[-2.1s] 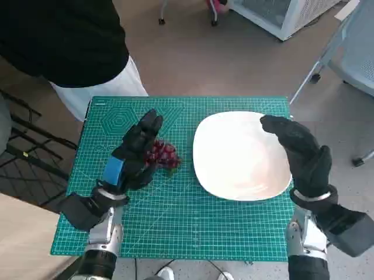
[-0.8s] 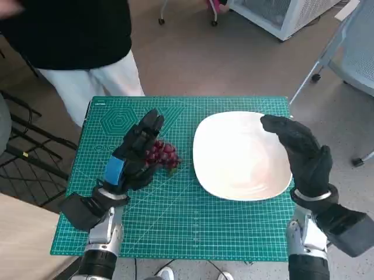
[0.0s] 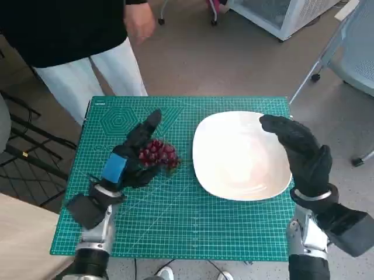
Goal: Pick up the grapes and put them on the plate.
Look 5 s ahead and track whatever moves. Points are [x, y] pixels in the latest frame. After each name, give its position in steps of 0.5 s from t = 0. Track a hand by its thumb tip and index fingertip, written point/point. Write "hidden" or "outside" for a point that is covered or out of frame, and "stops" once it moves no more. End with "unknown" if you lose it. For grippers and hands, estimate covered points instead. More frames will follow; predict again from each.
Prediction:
left black-gloved robot hand: [163, 166]/[158, 111] [168, 169]/[159, 114] [168, 169]/[160, 119] [166, 169]/[162, 124] [166, 167]/[162, 128] [165, 165]/[163, 131] [164, 163]/[164, 134] [163, 162]/[165, 136] [162, 161]/[165, 136] [161, 160]/[164, 135] [160, 159]/[163, 134]
human hand on the right: [130, 33]/[138, 44] [128, 20]/[136, 30] [126, 23]/[133, 32] [125, 29]/[130, 38] [133, 32]/[137, 40] [137, 34]/[142, 41] stops

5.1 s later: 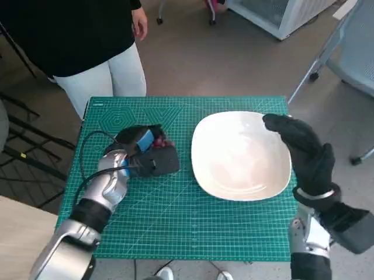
bunch of red grapes: [154, 151] [154, 144] [161, 129] [188, 133] [215, 136] [241, 140] [241, 142] [241, 145] [240, 147] [236, 151] [233, 155]
left black-gloved robot hand: [160, 159]/[162, 134] [160, 152]/[164, 128] [165, 142]/[175, 108] [192, 144]/[203, 109] [219, 147]/[232, 111] [245, 149]/[260, 113] [250, 150]/[262, 116] [254, 152]/[265, 120] [258, 153]/[267, 124] [246, 144]/[257, 106] [228, 131]/[239, 85]
right black-gloved robot hand: [328, 145]/[264, 118] [328, 143]/[264, 116] [333, 142]/[268, 115] [337, 145]/[271, 115] [341, 147]/[275, 115] [346, 149]/[279, 116] [347, 151]/[280, 116] [349, 153]/[282, 117] [350, 155]/[284, 118] [346, 153]/[281, 118] [342, 151]/[278, 117]

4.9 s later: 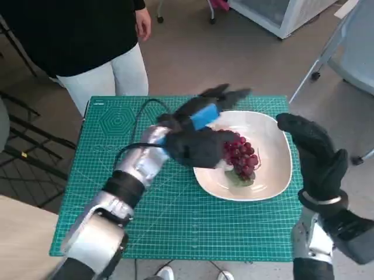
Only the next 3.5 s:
left black-gloved robot hand: [237, 136]/[250, 91] [193, 110]/[197, 60] [144, 131]/[148, 89] [145, 137]/[146, 93] [146, 143]/[143, 97] [148, 148]/[142, 100] [152, 148]/[148, 103] [156, 149]/[153, 105]
right black-gloved robot hand: [342, 151]/[278, 117] [342, 149]/[277, 116] [343, 149]/[277, 115] [341, 147]/[276, 114] [340, 145]/[274, 113] stops
human hand on the right: [140, 33]/[144, 41] [141, 32]/[146, 40] [140, 33]/[144, 41] [134, 35]/[139, 43] [129, 38]/[133, 45] [124, 41]/[129, 48] [121, 42]/[125, 50] [118, 44]/[122, 53]

